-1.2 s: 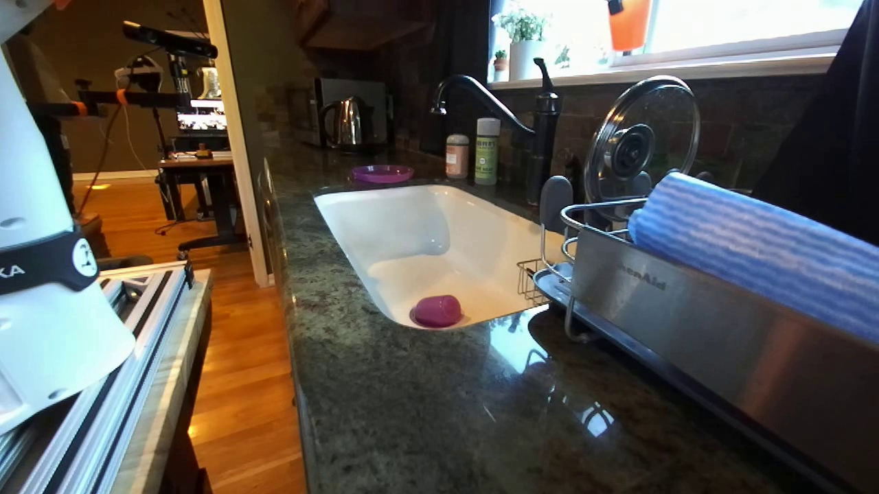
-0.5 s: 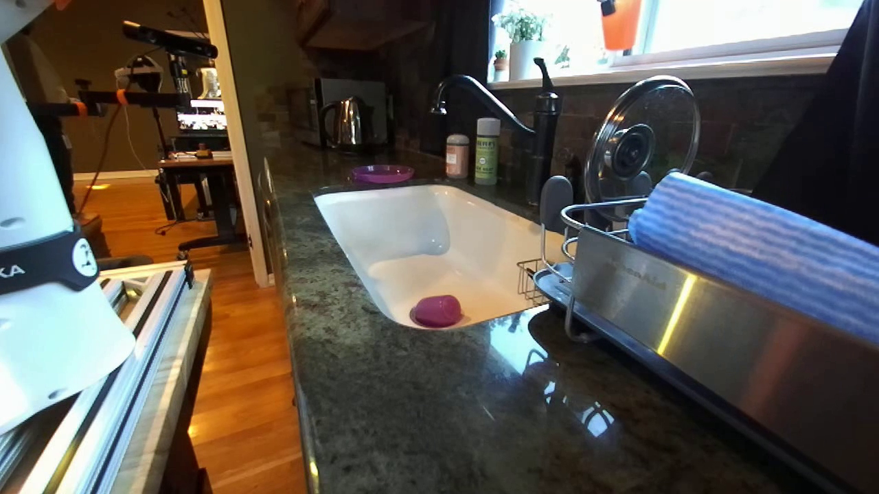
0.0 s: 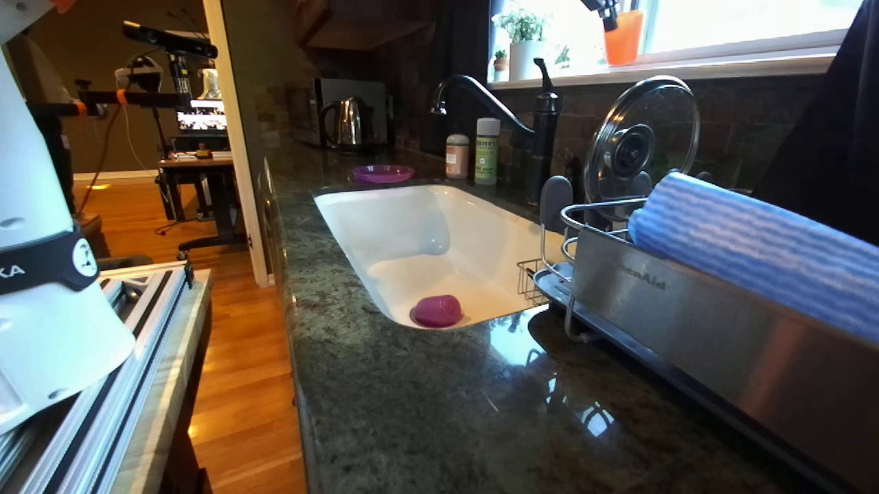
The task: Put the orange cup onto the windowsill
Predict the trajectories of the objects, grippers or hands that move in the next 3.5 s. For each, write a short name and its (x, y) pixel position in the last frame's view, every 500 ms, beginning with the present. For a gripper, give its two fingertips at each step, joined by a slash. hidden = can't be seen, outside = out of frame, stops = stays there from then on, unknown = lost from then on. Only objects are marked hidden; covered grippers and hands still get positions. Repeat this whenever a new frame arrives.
gripper: (615, 28)/(617, 28) (617, 38)/(619, 37) (614, 28)/(615, 27) (610, 29)/(611, 28) (607, 35)/(608, 34) (600, 37)/(615, 29) (591, 23)/(618, 9) outside

